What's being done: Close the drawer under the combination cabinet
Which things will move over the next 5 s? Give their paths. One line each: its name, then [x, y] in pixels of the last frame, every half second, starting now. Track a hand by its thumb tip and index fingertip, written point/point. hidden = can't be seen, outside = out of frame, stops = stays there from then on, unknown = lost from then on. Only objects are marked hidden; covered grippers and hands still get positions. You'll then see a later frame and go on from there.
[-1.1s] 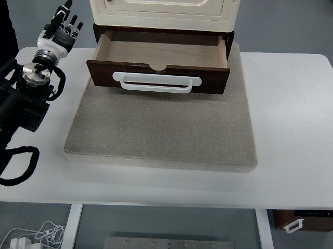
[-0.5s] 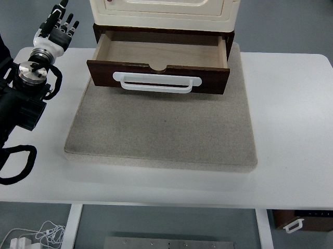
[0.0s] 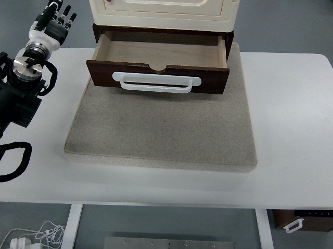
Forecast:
dark wooden drawer with white handle: [159, 63] [159, 63] [159, 63] [159, 63] [159, 63] [159, 63] [159, 63] [159, 63] [159, 63] [159, 62] [161, 57]
black and white robot hand: [54, 5]/[59, 0] outside outside outside outside [227, 68]/[266, 6] [198, 144]/[240, 107] [172, 152]/[207, 122] [154, 144]/[186, 118] [150, 136]/[180, 111] [154, 124]/[181, 99]

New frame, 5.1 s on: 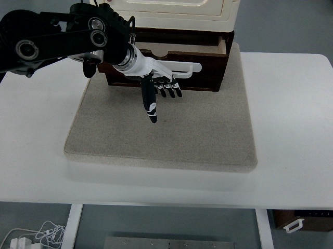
dark wooden drawer with white handle: [161, 56] [162, 53] [162, 49] stops
black and white robot hand: [155, 122]/[181, 96] [153, 113]/[176, 86] [151, 103]/[172, 76] [153, 97]/[173, 69] [168, 88]/[189, 57] [196, 69]/[224, 36] outside outside outside outside [40, 4]/[46, 0]

